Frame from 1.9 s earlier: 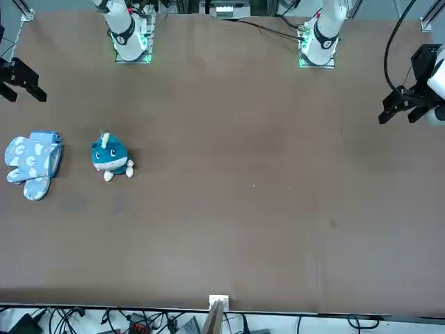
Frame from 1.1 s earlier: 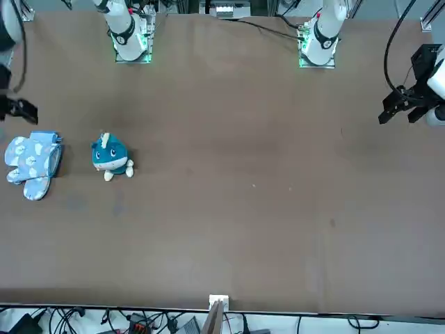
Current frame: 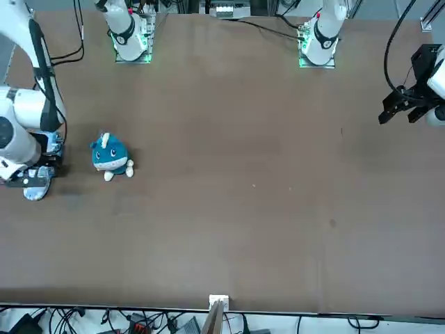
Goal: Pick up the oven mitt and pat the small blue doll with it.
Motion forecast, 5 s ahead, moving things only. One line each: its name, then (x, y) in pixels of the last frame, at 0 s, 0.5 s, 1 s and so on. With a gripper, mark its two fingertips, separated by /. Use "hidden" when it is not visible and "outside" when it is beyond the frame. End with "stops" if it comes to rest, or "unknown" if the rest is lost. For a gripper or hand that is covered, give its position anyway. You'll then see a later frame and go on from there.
light blue patterned oven mitt: (33, 159) (33, 159) (33, 159) (33, 159) (33, 159) (33, 159) (32, 161) (27, 165) (20, 158) (19, 152) (34, 153)
left gripper: (61, 164)/(42, 159) (61, 162)/(42, 157) (59, 162)/(42, 157) (59, 161)/(42, 157) (54, 160)/(45, 158) (50, 160)/(46, 158) (48, 160)/(45, 158) (43, 160)/(40, 158) (26, 152)/(23, 153) (20, 144)/(18, 146) (33, 146)/(31, 148)

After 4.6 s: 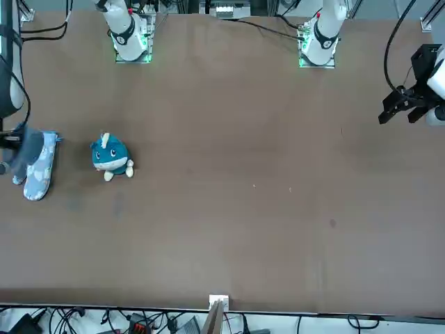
light blue patterned oven mitt: (19, 150) (38, 154) (57, 158) (76, 161) (76, 159) (75, 157) (74, 161) (74, 165) (75, 160) (75, 160) (70, 175)
left gripper: (20, 143)/(17, 144) (38, 147)/(35, 149) (55, 152)/(53, 154) (73, 157)/(70, 159) (73, 154)/(70, 157) (72, 152)/(70, 155) (70, 156)/(67, 159) (69, 160)/(66, 163) (71, 156)/(68, 159) (71, 156)/(68, 159) (60, 167)/(58, 170)

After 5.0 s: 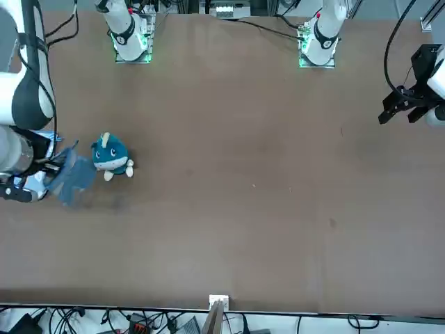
light blue patterned oven mitt: (70, 175) hidden hidden hidden (1, 150) (12, 152) (24, 157) (30, 159) (34, 160) stops
left gripper: (60, 167)/(58, 170) outside outside outside (9, 148)/(6, 149) (27, 150)/(24, 151) (41, 153)/(38, 154) (47, 155)/(43, 156) (52, 157)/(46, 157) (56, 161)/(36, 159) (50, 167)/(25, 166)

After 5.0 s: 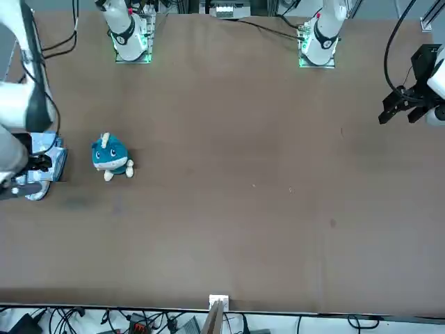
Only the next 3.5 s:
left gripper: (50, 167)/(25, 166) (42, 166)/(13, 167) (39, 161)/(9, 164) (34, 147)/(4, 150) (31, 133)/(1, 136) (33, 121)/(2, 125) (45, 116)/(15, 120) (57, 114)/(28, 117)

